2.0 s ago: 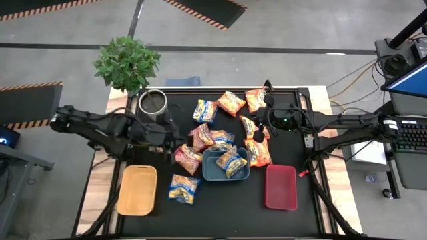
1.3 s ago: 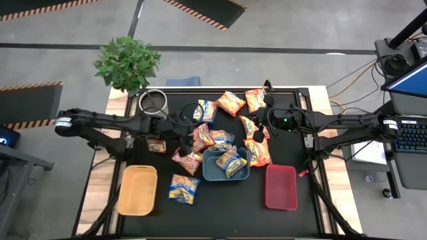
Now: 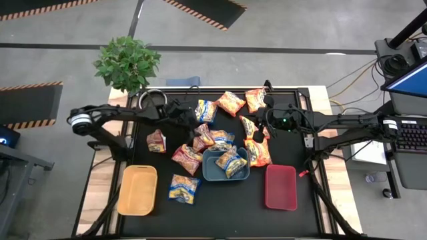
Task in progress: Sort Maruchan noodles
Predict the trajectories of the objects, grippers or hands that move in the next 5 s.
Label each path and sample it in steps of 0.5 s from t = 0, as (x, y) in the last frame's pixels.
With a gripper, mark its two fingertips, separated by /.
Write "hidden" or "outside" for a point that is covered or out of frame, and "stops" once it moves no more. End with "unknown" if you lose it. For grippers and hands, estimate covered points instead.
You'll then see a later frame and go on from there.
dark red noodle packet: (203, 137) (202, 138) (202, 138) (201, 138) (201, 138) (202, 137) (201, 136) (201, 132) (192, 140) (167, 160) (161, 165)
left gripper: (193, 145)/(200, 125) (194, 141)/(199, 125) (188, 145)/(199, 131) (184, 149)/(197, 135) (189, 147)/(198, 136) (194, 141)/(198, 133) (196, 135)/(199, 131) (196, 130)/(198, 126) (185, 138)/(187, 134) (161, 159)/(164, 156) (158, 165)/(161, 161)

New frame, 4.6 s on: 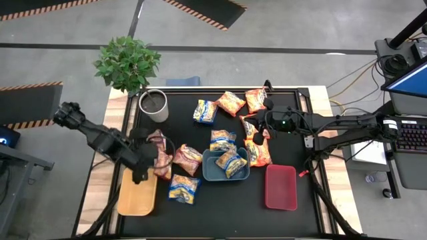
dark red noodle packet: (161, 165) (161, 165) (162, 166) (162, 167) (163, 167) (163, 167) (157, 169) (152, 170) (145, 173) (139, 177) (141, 177)
left gripper: (156, 164)/(159, 161) (158, 165)/(161, 162) (161, 166)/(164, 163) (163, 167)/(166, 164) (164, 168)/(166, 165) (163, 169)/(166, 166) (156, 170)/(159, 167) (150, 172)/(153, 169) (143, 175)/(146, 172) (138, 179)/(144, 175) (141, 180)/(154, 172)

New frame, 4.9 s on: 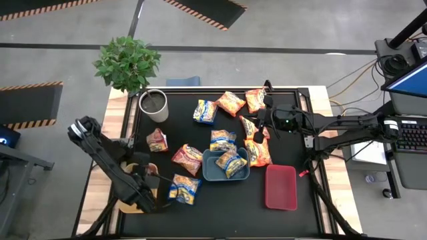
orange noodle packet: (230, 103) (230, 103) (230, 103) (230, 103) (230, 103) (230, 110) (228, 115) (225, 116) (221, 119) stops
left gripper: (138, 181)/(151, 173) (153, 179)/(166, 169) (168, 178)/(180, 164) (179, 168)/(191, 148) (185, 150)/(192, 126) (188, 144)/(193, 120) (192, 144)/(197, 119) (198, 143)/(203, 119) (204, 142)/(209, 118) (205, 142)/(209, 119) (208, 141)/(211, 118)
right gripper: (254, 138)/(246, 117) (252, 140)/(244, 120) (250, 143)/(243, 123) (245, 134)/(240, 117) (232, 113)/(229, 102) (226, 114)/(220, 105) (225, 120)/(219, 111) (226, 122)/(220, 113) (225, 126)/(222, 117) (236, 119)/(232, 103) (233, 122)/(230, 105)

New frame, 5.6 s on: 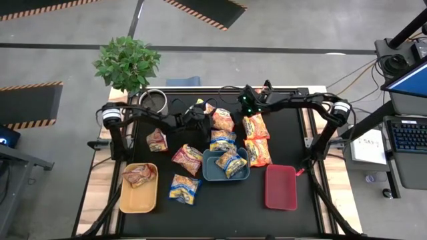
right gripper: (238, 121)/(234, 107) (236, 123)/(233, 108) (235, 124)/(232, 111) (235, 124)/(231, 112) (230, 124)/(226, 115) (227, 124)/(222, 116) (225, 122)/(222, 117) (223, 120)/(222, 117) (223, 119)/(222, 117) (223, 116)/(222, 114) (227, 112)/(226, 109)

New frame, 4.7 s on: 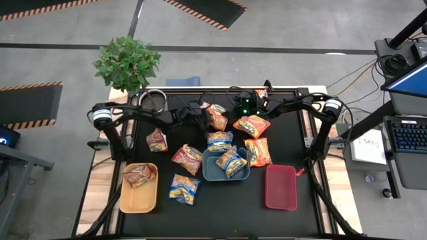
orange noodle packet: (217, 117) (223, 112) (229, 115) (235, 120) (245, 130) (263, 153) (277, 165) (282, 169) (288, 172) (286, 170) (283, 168)
right gripper: (223, 115)/(222, 113) (229, 110)/(228, 108) (235, 113)/(234, 111) (241, 117)/(240, 115) (249, 127)/(247, 124) (263, 148)/(261, 145) (274, 161)/(272, 159) (278, 167)/(276, 164) (283, 171)/(281, 168) (280, 170)/(278, 167) (277, 169)/(275, 166)

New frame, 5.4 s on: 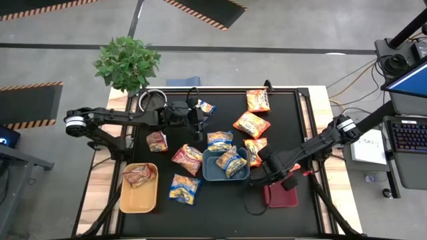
right gripper: (276, 169)/(274, 166) (275, 170)/(269, 163) (273, 173)/(262, 160) (265, 169)/(256, 153) (256, 164)/(249, 145) (248, 159)/(243, 137) stops

